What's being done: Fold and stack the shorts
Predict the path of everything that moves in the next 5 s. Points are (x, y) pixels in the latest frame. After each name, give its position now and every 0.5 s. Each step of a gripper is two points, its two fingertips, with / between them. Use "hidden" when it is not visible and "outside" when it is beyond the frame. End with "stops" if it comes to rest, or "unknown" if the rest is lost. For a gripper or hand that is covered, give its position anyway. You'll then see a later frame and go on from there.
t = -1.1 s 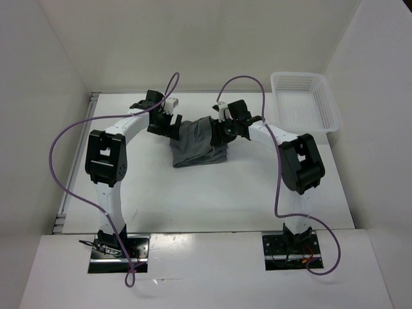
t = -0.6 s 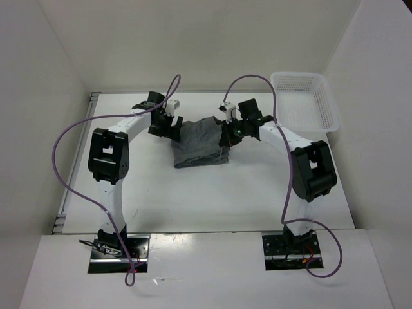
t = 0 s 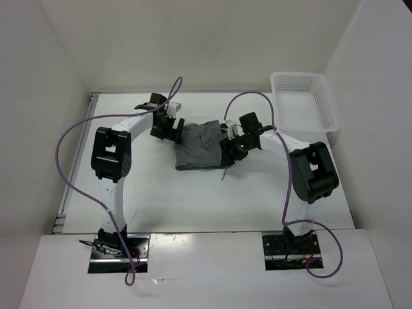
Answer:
grey folded shorts: (203, 146) (203, 146) (204, 146) (206, 145) (209, 145) stops
robot's left gripper: (164, 139)/(180, 143) (164, 139)/(180, 143) (164, 138)/(180, 142) (165, 134)/(180, 138) (168, 136)/(183, 140) (177, 124)/(191, 128) (184, 132)/(193, 134) (189, 135)/(190, 135) (187, 135)/(194, 136) (180, 126)/(194, 130) (136, 104)/(158, 110)
robot's right gripper: (222, 165)/(230, 160) (219, 119)/(219, 119) (211, 132)/(211, 132) (214, 132)/(214, 132) (221, 132)/(223, 132) (221, 122)/(230, 121) (224, 133)/(231, 133) (229, 134)/(229, 134) (230, 136)/(238, 136) (234, 121)/(249, 116) (275, 120)/(296, 114)

